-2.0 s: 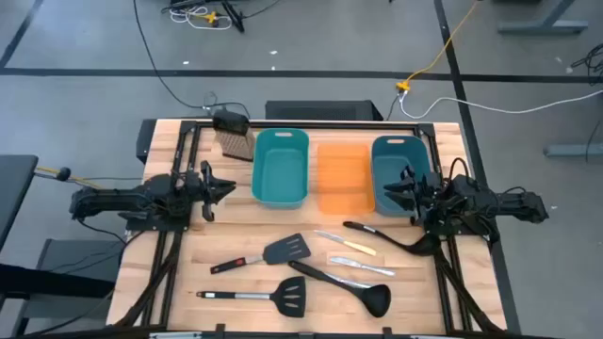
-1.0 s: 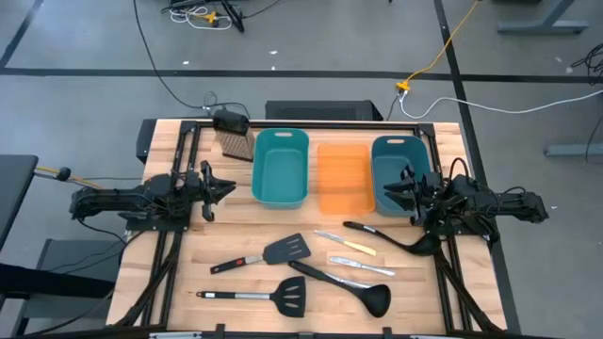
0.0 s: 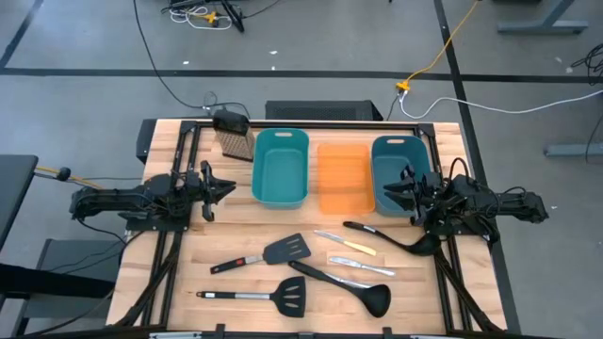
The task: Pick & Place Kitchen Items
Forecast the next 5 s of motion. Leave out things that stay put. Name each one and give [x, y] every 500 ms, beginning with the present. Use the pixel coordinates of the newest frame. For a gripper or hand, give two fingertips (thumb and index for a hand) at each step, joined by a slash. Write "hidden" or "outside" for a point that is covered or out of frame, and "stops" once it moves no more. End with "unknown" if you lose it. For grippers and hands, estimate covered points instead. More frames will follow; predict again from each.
robot's left gripper: [236, 183]/[236, 187] [236, 183]/[236, 187] [236, 183]/[236, 187] [236, 183]/[236, 187] [236, 183]/[236, 186] [235, 183]/[235, 186] [223, 172]/[223, 173] [224, 201]/[224, 202] [229, 225]/[230, 233] [235, 241]/[238, 260] [233, 251]/[237, 268]
robot's right gripper: [386, 193]/[384, 187] [386, 193]/[384, 187] [385, 193]/[384, 187] [385, 193]/[384, 187] [386, 191]/[385, 185] [386, 186]/[385, 181] [382, 184]/[383, 183] [385, 178]/[385, 176] stops

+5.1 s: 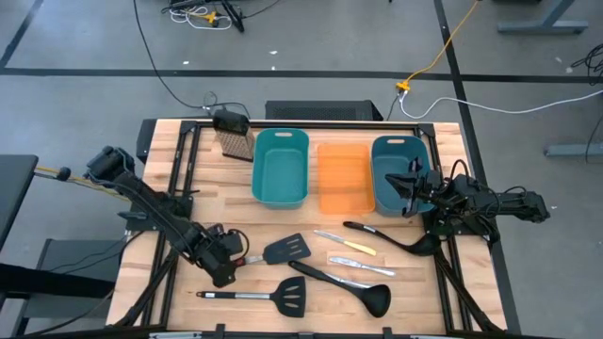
black slotted spatula with red-accented handle: [265, 254] [265, 254] [264, 253] [268, 254] [280, 223] [281, 141] [283, 124] [285, 131] [284, 124] [282, 125] [280, 128]
robot's left gripper: [233, 252]/[237, 270] [235, 254]/[238, 272] [236, 256]/[238, 271] [237, 264]/[238, 271] [247, 221]/[248, 229] [240, 124]/[244, 132] [246, 127]/[248, 135] [247, 161]/[250, 168] [242, 128]/[243, 136] [244, 75]/[244, 83] [254, 77]/[250, 84]

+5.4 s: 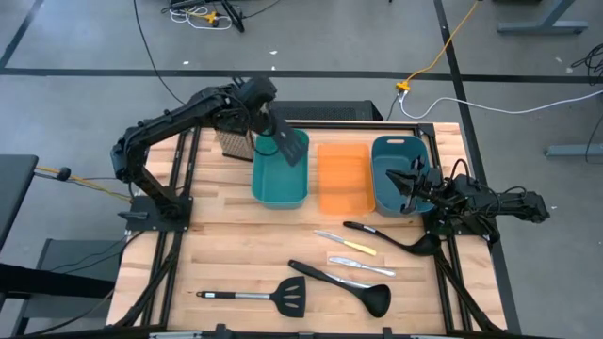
black slotted spatula with red-accented handle: [278, 131] [281, 155] [283, 161] stops
human hand: outside outside [235, 337]/[224, 331] [253, 336]/[230, 321] [259, 335]/[232, 318] outside outside outside outside outside outside
robot's left gripper: [257, 94]/[251, 99] [271, 117]/[265, 119] [275, 124]/[269, 126] [274, 128]/[268, 129] [278, 129]/[269, 132] [279, 118]/[270, 122] [247, 123]/[247, 132] [226, 153]/[226, 153] [249, 169]/[249, 169] [233, 170]/[233, 170] [226, 176]/[226, 176]

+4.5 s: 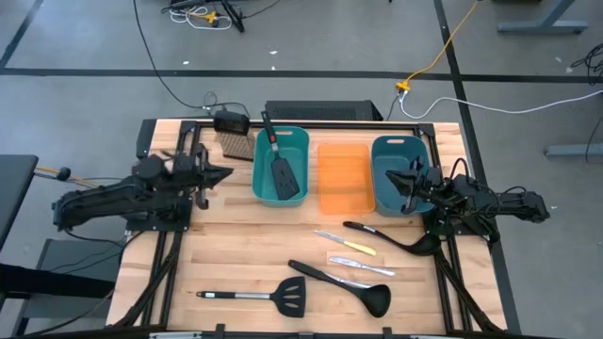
robot's left gripper: [233, 170]/[233, 170] [226, 176]/[226, 176] [237, 188]/[237, 189] stops
robot's right gripper: [386, 173]/[387, 171] [386, 174]/[386, 172] [400, 166]/[400, 164] [375, 162]/[376, 158] [371, 216]/[373, 204] [367, 235]/[369, 222] [368, 237]/[371, 225] [366, 234]/[369, 223] [359, 246]/[361, 234] [362, 255]/[364, 243] [364, 254]/[367, 243]

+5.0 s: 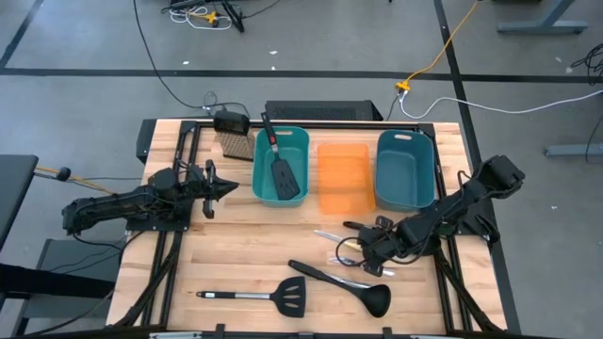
yellow-handled knife: [346, 243] [346, 243] [345, 244] [359, 223] [374, 201] [388, 180] [378, 163] [369, 147] [358, 137] [344, 153] [338, 170]
robot's right gripper: [364, 254]/[367, 243] [365, 254]/[367, 245] [364, 255]/[365, 250] [353, 246]/[353, 241] [378, 194]/[379, 188] [389, 189]/[390, 184] [393, 179]/[394, 175] [389, 148]/[393, 143] [375, 164]/[379, 161] [360, 175]/[364, 172] [352, 186]/[356, 183]

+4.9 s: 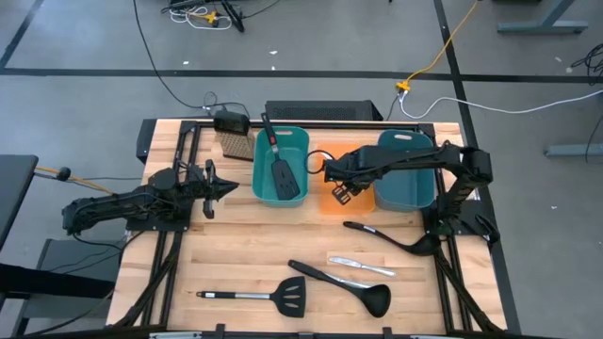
yellow-handled knife: [338, 169] [337, 173] [335, 175] [334, 176] [332, 180] stops
robot's right gripper: [354, 185]/[359, 182] [348, 188]/[352, 185] [348, 193]/[352, 190] [344, 191]/[349, 188] [342, 198]/[346, 195] [340, 199]/[346, 195] [337, 197]/[343, 192] [336, 191]/[344, 184] [341, 183]/[342, 180] [342, 210]/[343, 200] [344, 210]/[346, 202]

